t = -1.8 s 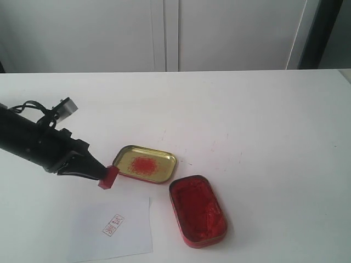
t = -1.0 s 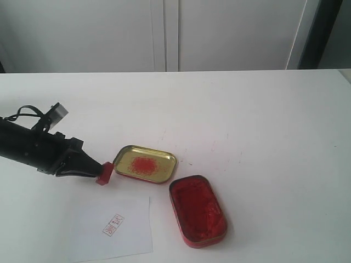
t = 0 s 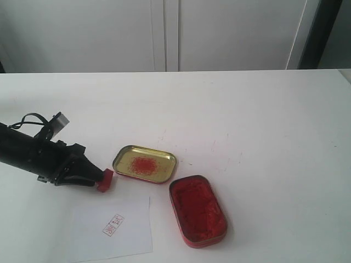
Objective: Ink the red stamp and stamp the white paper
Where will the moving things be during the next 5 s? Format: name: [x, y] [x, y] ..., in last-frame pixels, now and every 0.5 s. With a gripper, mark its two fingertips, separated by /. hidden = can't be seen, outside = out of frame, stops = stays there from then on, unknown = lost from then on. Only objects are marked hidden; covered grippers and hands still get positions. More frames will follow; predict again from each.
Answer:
robot's left gripper: [92, 184]/[102, 177] [89, 185]/[104, 176] [77, 181]/[93, 176] [76, 171]/[79, 171] [72, 173]/[73, 173] [44, 171]/[46, 171] [14, 173]/[16, 173] [5, 163]/[7, 163] outside outside outside

